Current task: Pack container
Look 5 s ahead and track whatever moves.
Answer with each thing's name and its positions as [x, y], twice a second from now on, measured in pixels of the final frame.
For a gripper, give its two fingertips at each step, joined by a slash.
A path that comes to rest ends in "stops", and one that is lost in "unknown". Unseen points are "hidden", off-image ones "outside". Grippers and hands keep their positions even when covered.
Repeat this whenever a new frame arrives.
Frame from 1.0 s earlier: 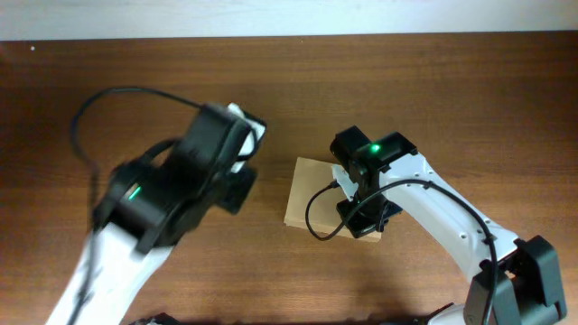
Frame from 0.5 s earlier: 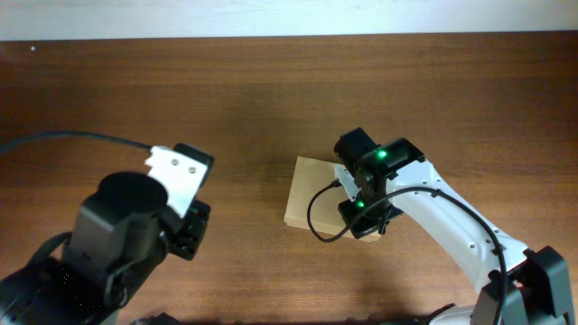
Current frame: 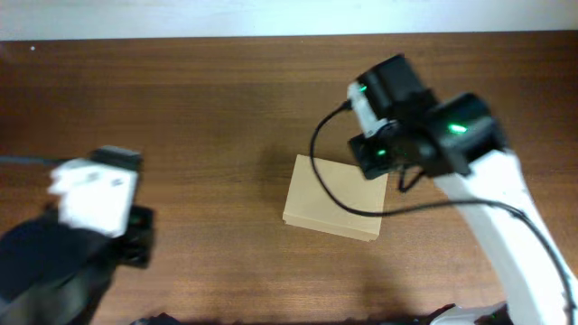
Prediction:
robot's left gripper: [130, 177]/[130, 177] outside outside outside outside/[36, 302] outside/[37, 296] outside/[65, 290] outside/[95, 288] stops
robot's right gripper: [372, 149]/[372, 149] [491, 124]/[491, 124] outside [527, 242]/[527, 242] [526, 254]/[528, 255] [513, 247]/[550, 269] [502, 241]/[561, 276] [502, 241]/[561, 276] [575, 185]/outside [524, 175]/[530, 203] [471, 185]/[483, 210]

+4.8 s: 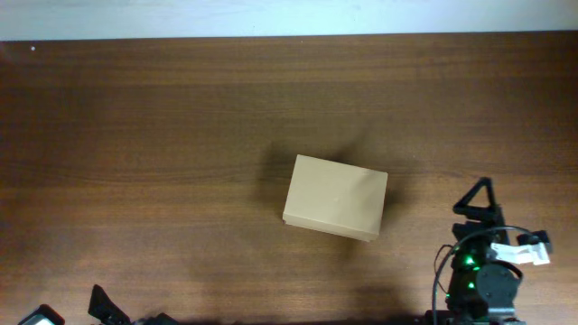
robot's left gripper: outside/[98, 288] outside/[98, 288] outside/[98, 288] outside/[98, 288] [46, 313]/[89, 274] [69, 254]/[86, 221] [138, 227]/[157, 199] stops
robot's right gripper: [485, 181]/[496, 207] [464, 188]/[477, 212] stops

